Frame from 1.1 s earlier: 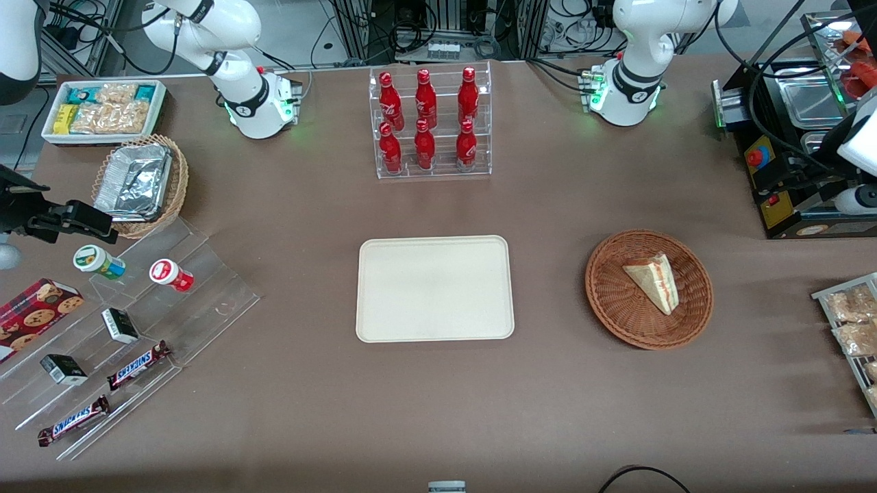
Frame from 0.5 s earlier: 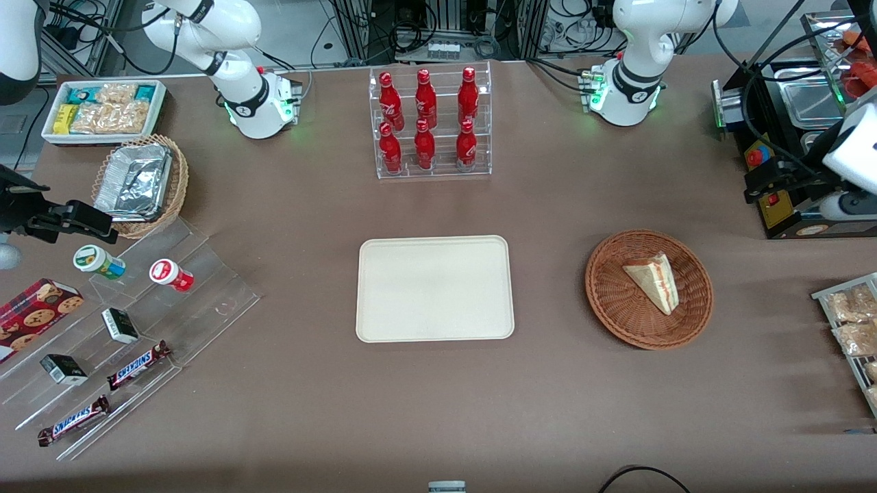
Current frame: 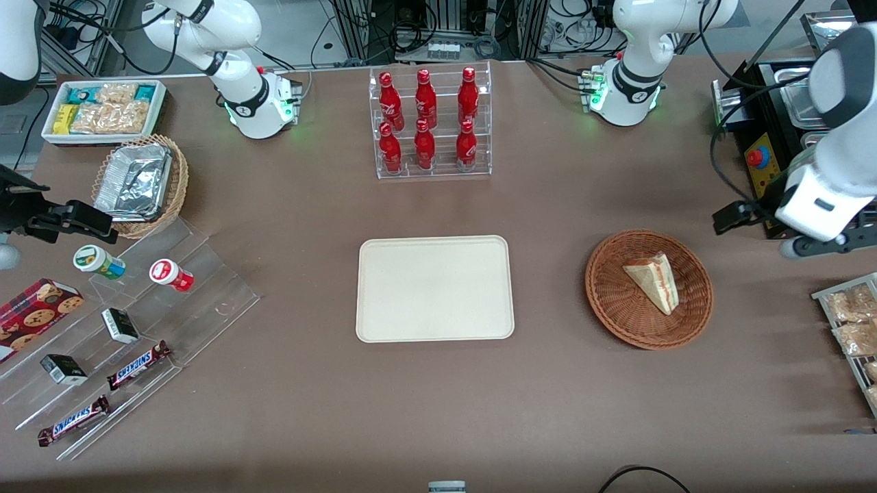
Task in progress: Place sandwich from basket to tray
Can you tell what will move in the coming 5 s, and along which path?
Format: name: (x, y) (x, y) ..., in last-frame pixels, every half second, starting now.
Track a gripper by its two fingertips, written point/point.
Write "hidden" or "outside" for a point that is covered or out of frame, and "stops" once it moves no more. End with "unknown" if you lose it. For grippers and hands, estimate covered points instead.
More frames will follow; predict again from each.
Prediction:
triangular sandwich: (655, 281) (655, 281) (655, 281) (655, 281) (655, 281) (655, 281) (659, 282) (669, 285) (615, 283) (531, 275) (484, 282)
gripper: (720, 229)/(771, 219) (692, 255)/(734, 239) (678, 274)/(712, 253) (660, 283)/(688, 259) (645, 278)/(674, 255) (642, 276)/(669, 254) (649, 271)/(659, 263) (667, 269)/(673, 265) (612, 259)/(619, 257) (529, 246)/(536, 246) (488, 259)/(495, 260)

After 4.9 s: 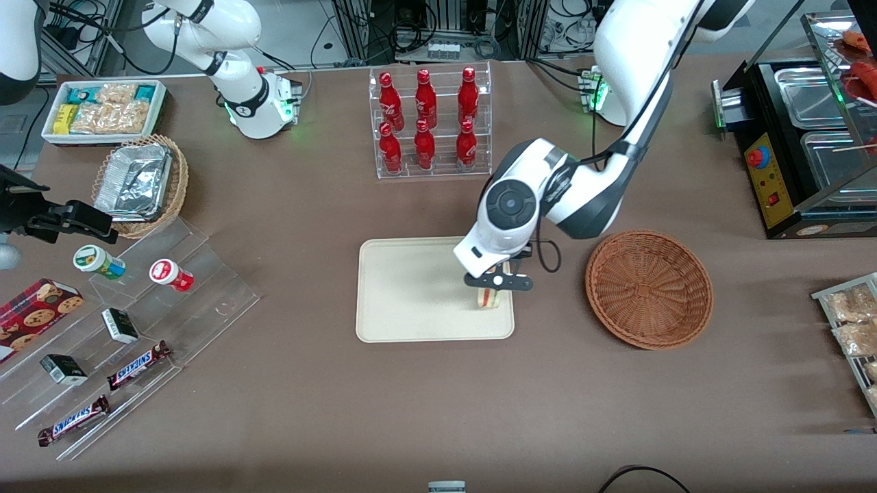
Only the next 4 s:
triangular sandwich: (488, 281) (471, 287) (457, 293) stops
gripper: (494, 257)/(501, 257) (472, 268)/(478, 269) (462, 273)/(468, 273) (462, 274)/(467, 275) (453, 275)/(475, 276) (447, 287)/(485, 285) (496, 311)/(538, 308) (572, 311)/(618, 307) (626, 282)/(677, 277)

